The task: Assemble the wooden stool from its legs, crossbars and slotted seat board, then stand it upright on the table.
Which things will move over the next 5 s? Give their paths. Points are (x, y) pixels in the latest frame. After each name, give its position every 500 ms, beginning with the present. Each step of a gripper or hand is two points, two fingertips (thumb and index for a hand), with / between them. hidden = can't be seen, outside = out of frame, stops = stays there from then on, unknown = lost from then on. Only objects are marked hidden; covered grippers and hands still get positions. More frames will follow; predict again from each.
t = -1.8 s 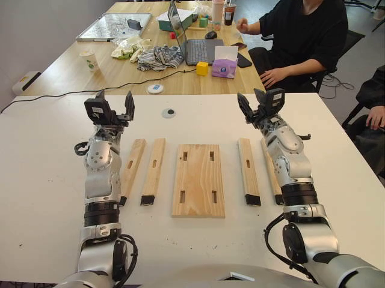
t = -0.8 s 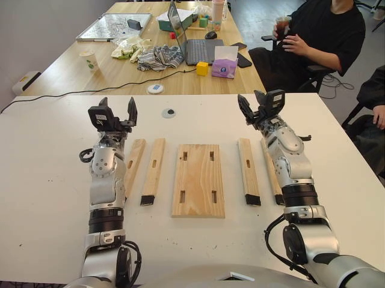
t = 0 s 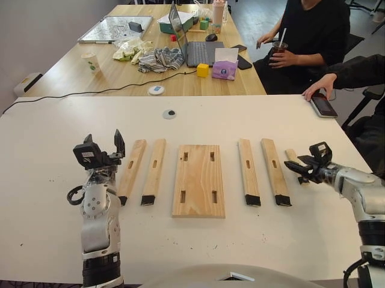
black-tipped wooden crossbar: (297, 166) (297, 166) (292, 166) (264, 102) (196, 105) (189, 113) (185, 115) (166, 127) (136, 148) (136, 152) (143, 150)
plastic cup of dark drink: (279, 53) (289, 12) hidden hidden hidden hidden hidden hidden hidden hidden hidden
smartphone: (323, 105) (319, 105) (345, 94) (374, 92) (365, 87) (315, 81) (263, 77) (251, 79) stops
black office chair: (313, 63) (319, 63) (328, 65) (329, 60) (324, 60) stops
left gripper: (91, 134)/(117, 129) (87, 137)/(114, 133) (90, 133)/(116, 127) (131, 110)/(149, 106) (178, 104)/(187, 102) (176, 99)/(183, 97) (176, 100)/(179, 98) (157, 114)/(161, 112) (127, 138)/(130, 136) (127, 142)/(131, 141) (138, 141)/(143, 139)
right gripper: (284, 162)/(298, 157) (292, 170)/(307, 166) (294, 176)/(303, 173) (264, 119)/(275, 115) (206, 124)/(215, 114) (200, 131)/(209, 121) (200, 135)/(209, 123) (216, 135)/(225, 121) (244, 127)/(256, 116) (242, 130)/(253, 118) (238, 133)/(248, 121)
hand of person in T-shirt on the right: (285, 51)/(273, 55) (297, 4)/(288, 16) (312, 1)/(310, 7) outside outside outside outside outside outside outside outside
hand of person in jacket: (328, 98)/(303, 95) (325, 100)/(300, 94) (348, 88)/(329, 87) (375, 85)/(358, 85) (368, 84)/(349, 81) (322, 83)/(305, 77) (273, 81)/(260, 68) (302, 89)/(292, 79) (381, 104)/(377, 105) outside (378, 74)/(369, 78)

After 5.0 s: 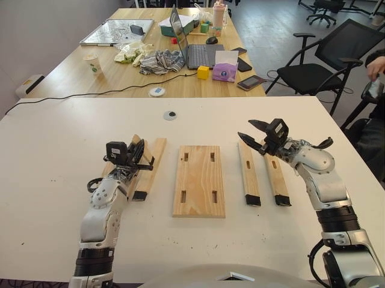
black-tipped wooden crossbar: (143, 150) (152, 150) (157, 150) (163, 152) (160, 153) (159, 153) (155, 136) (165, 94) (189, 83) (190, 86) (201, 86)
black-tipped wooden leg: (150, 169) (153, 169) (157, 169) (162, 170) (162, 171) (162, 171) (159, 157) (181, 118) (219, 102) (223, 104) (231, 104)
left gripper: (138, 141)/(143, 139) (149, 142)/(155, 140) (151, 142)/(161, 142) (149, 146)/(168, 153) (144, 168)/(164, 175) (143, 183)/(162, 189) (144, 170)/(158, 174) (161, 137)/(172, 139) (191, 132)/(197, 133) (194, 137)/(199, 137) (187, 139)/(193, 139)
right gripper: (238, 133)/(248, 121) (236, 135)/(246, 124) (235, 137)/(245, 126) (235, 139)/(245, 128) (234, 143)/(244, 132) (234, 145)/(244, 134) (239, 134)/(250, 126) (239, 104)/(241, 110) (221, 96)/(211, 113) (215, 98)/(210, 111) (222, 97)/(220, 106)
hand of person in T-shirt on the right: outside outside outside outside outside outside outside outside (368, 13)/(364, 18) (326, 2)/(324, 6) (305, 10)/(306, 15)
hand of person in jacket: (378, 74)/(369, 78) outside outside outside outside outside outside outside outside (375, 91)/(371, 98) outside

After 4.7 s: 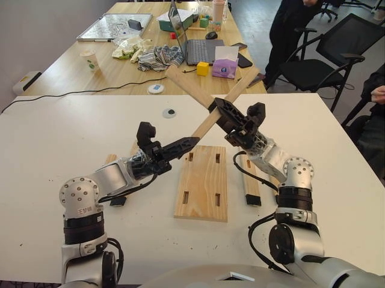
slotted wooden seat board: (202, 182) (202, 182) (202, 182) (203, 181) (199, 179) (195, 176) (193, 171) (196, 168) (202, 169) stops
black-tipped wooden crossbar: (191, 88) (208, 85) (204, 135) (209, 146) (207, 164) (202, 175) (195, 170) (194, 165) (200, 166) stops
black-tipped wooden leg: (224, 105) (236, 103) (234, 145) (239, 155) (242, 165) (240, 170) (232, 163) (230, 160) (236, 166) stops
left gripper: (194, 138)/(200, 139) (183, 139)/(189, 139) (159, 137)/(164, 137) (153, 135)/(158, 135) (154, 136)/(160, 136) (154, 136)/(160, 136) (152, 136)/(157, 135) (149, 137)/(154, 136) (145, 139)/(150, 138) (141, 140)/(148, 139) (136, 146)/(152, 144)
right gripper: (215, 98)/(212, 110) (227, 96)/(225, 103) (222, 144)/(225, 141) (227, 155)/(230, 150) (228, 174)/(227, 161) (224, 186)/(221, 168) (218, 179)/(215, 163) (215, 176)/(215, 160) (240, 169)/(249, 157) (263, 161)/(280, 154) (269, 169)/(283, 164)
hand of person in T-shirt on the left: outside (245, 10)/(243, 13) (273, 18)/(271, 22) outside outside (285, 38)/(281, 40) (292, 43)/(287, 47) (298, 46)/(294, 50) (290, 54)/(285, 60) (277, 65)/(272, 74) (268, 63)/(266, 70)
hand of person in T-shirt on the right: (306, 1)/(304, 5) (305, 16)/(306, 21) (328, 45)/(330, 51) (342, 56)/(345, 62) (333, 60)/(335, 65) (320, 60)/(321, 66) (310, 56)/(309, 63) (304, 48)/(301, 56) (296, 48)/(292, 54) (280, 55)/(277, 62) (265, 59)/(264, 67)
hand of person in jacket: (375, 91)/(371, 98) outside (376, 101)/(372, 109) (374, 101)/(370, 110) (373, 102)/(370, 110) (373, 103)/(371, 111) (376, 105)/(374, 113) (379, 107)/(377, 114) (378, 104)/(375, 112) stops

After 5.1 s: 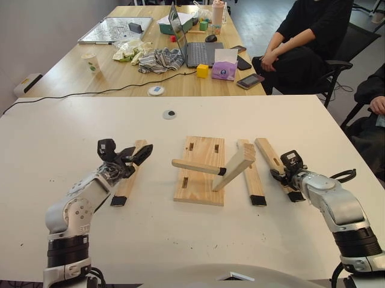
slotted wooden seat board: (201, 170) (201, 170) (201, 170) (201, 170) (201, 170) (201, 170) (201, 170) (200, 170) (200, 166) (193, 159) (183, 159)
black-tipped wooden crossbar: (199, 167) (199, 167) (199, 167) (199, 167) (199, 167) (199, 167) (199, 167) (198, 168) (196, 163) (187, 151) (175, 147)
black-tipped wooden leg: (235, 167) (235, 167) (235, 167) (235, 167) (235, 167) (235, 167) (235, 167) (234, 168) (231, 165) (220, 152) (207, 146)
black-tipped wooden leg: (279, 169) (285, 124) (227, 70) (194, 86) (188, 87) (179, 105) (167, 129) (154, 149) (148, 152) (148, 145) (142, 144)
left gripper: (135, 147)/(153, 145) (111, 129)/(133, 127) (159, 90)/(170, 97) (188, 80)/(196, 89) (193, 75)/(199, 80) (182, 94)/(186, 98) (169, 118)/(172, 121) (155, 139)/(157, 144) (150, 146)/(153, 154) (155, 140)/(157, 153) (150, 138)/(150, 154)
right gripper: (271, 170)/(283, 166) (277, 127)/(291, 125) (226, 86)/(237, 78) (202, 108)/(208, 94) (196, 109)/(203, 95) (205, 103)/(212, 90) (217, 95)/(224, 84) (225, 90)/(233, 80) (225, 91)/(232, 81) (224, 94)/(231, 84) (222, 98)/(230, 87)
hand of person in T-shirt on the left: (266, 62)/(265, 70) (263, 69)/(263, 77) (260, 65)/(259, 73) (261, 66)/(260, 74) (262, 67)/(260, 74) (261, 66)/(260, 73) (261, 65)/(260, 73) (260, 65)/(260, 73) (258, 63)/(258, 70) (252, 56)/(252, 62) (249, 57)/(249, 64)
hand of person in T-shirt on the right: (262, 59)/(262, 68) (257, 64)/(259, 73) (255, 63)/(257, 71) (256, 66)/(257, 73) (256, 66)/(257, 74) (256, 65)/(257, 73) (255, 64)/(257, 72) (255, 65)/(257, 73) (255, 65)/(255, 73) (249, 55)/(250, 63) (247, 56)/(248, 64)
hand of person in jacket: (375, 104)/(372, 112) (379, 103)/(377, 110) (375, 102)/(372, 110) (375, 103)/(372, 111) (375, 103)/(372, 111) (377, 103)/(375, 110) (380, 103)/(378, 110) (382, 103)/(381, 109) outside outside outside

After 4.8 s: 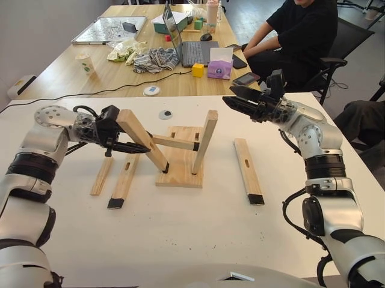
slotted wooden seat board: (182, 156) (184, 162) (187, 169) (190, 170) (194, 170) (197, 169) (203, 168) (208, 166) stops
black-tipped wooden crossbar: (173, 142) (177, 154) (180, 166) (183, 168) (187, 167) (190, 166) (200, 163) (208, 162) (211, 162) stops
black-tipped wooden leg: (205, 142) (211, 153) (217, 163) (220, 167) (223, 168) (224, 168) (235, 163) (243, 158) (246, 155) stops
black-tipped wooden leg: (142, 141) (141, 149) (140, 157) (145, 158) (152, 155) (158, 153) (169, 154) (179, 155) (181, 159) (183, 162) (182, 162)
smartphone: (251, 80) (251, 80) (251, 80) (253, 80) (255, 80) (255, 80) (257, 83) (258, 85) (257, 83) (255, 79) (253, 80)
left gripper: (150, 134)/(150, 150) (151, 143)/(150, 159) (151, 151)/(150, 168) (157, 152)/(154, 169) (165, 151)/(160, 167) (169, 149)/(165, 165) (179, 150)/(177, 165) (188, 150)/(188, 166) (185, 164)/(187, 181) (174, 176)/(177, 194) (147, 147)/(156, 163)
right gripper: (223, 98)/(230, 88) (222, 98)/(229, 87) (221, 98)/(229, 87) (222, 98)/(230, 87) (223, 101)/(231, 91) (225, 107)/(233, 98) (225, 112)/(233, 102) (225, 113)/(234, 104) (229, 111)/(238, 102) (246, 107)/(256, 100) (267, 134)/(279, 125)
hand of person in T-shirt on the left: (247, 55)/(247, 61) (253, 61)/(253, 67) (260, 67)/(259, 74) (264, 68)/(264, 76) (267, 69)/(266, 76) (266, 70)/(265, 76) (266, 72)/(266, 79) (267, 73)/(267, 80) (266, 70)/(266, 78) (265, 66)/(265, 74) (262, 67)/(262, 75)
hand of person in T-shirt on the right: (244, 53)/(245, 61) (250, 61)/(251, 69) (256, 68)/(256, 76) (260, 71)/(259, 79) (263, 71)/(261, 79) (262, 72)/(261, 79) (263, 74)/(262, 82) (263, 75)/(263, 83) (263, 72)/(262, 80) (262, 69)/(261, 76) (259, 70)/(259, 78)
hand of person in jacket: outside outside outside outside outside (358, 144)/(360, 152) (359, 147)/(362, 155) (362, 129)/(362, 136) outside outside outside

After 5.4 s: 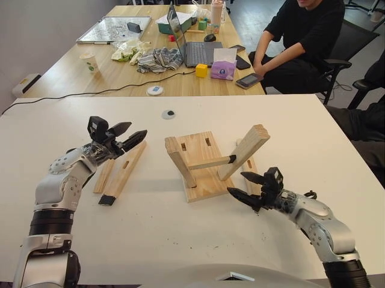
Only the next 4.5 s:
slotted wooden seat board: (206, 166) (206, 166) (196, 180) (193, 185) (196, 183) (199, 181) (197, 181) stops
black-tipped wooden crossbar: (210, 163) (211, 162) (222, 165) (229, 163) (226, 148) (223, 134) (217, 133) (203, 128) stops
black-tipped wooden leg: (244, 152) (246, 151) (236, 143) (231, 137) (216, 128) (201, 120) (195, 120) (178, 122) stops
black-tipped wooden leg: (180, 162) (181, 161) (217, 177) (237, 181) (243, 159) (247, 138) (242, 135) (229, 124) stops
smartphone: (250, 80) (250, 80) (250, 80) (250, 80) (250, 80) (250, 80) (250, 80) (252, 78) (266, 63) (279, 49)
left gripper: (132, 123)/(147, 131) (131, 124)/(146, 132) (134, 125)/(148, 134) (139, 155)/(149, 172) (155, 159)/(163, 180) (167, 152)/(176, 173) (158, 152)/(169, 169) (158, 165)/(167, 182) (133, 170)/(145, 181) (108, 175)/(122, 180)
right gripper: (227, 188)/(241, 173) (222, 174)/(236, 169) (219, 166)/(231, 159) (241, 178)/(247, 161) (254, 156)/(261, 138) (254, 144)/(262, 128) (229, 201)/(231, 183) (222, 181)/(227, 166) (230, 178)/(236, 163) (238, 175)/(245, 161)
hand of person in T-shirt on the right: (255, 70)/(254, 78) (255, 70)/(254, 77) (256, 68)/(255, 76) (256, 70)/(255, 78) (257, 70)/(257, 78) (259, 70)/(258, 78) (256, 70)/(255, 78) (258, 69)/(256, 76) (274, 58)/(266, 66) (290, 46)/(275, 55)

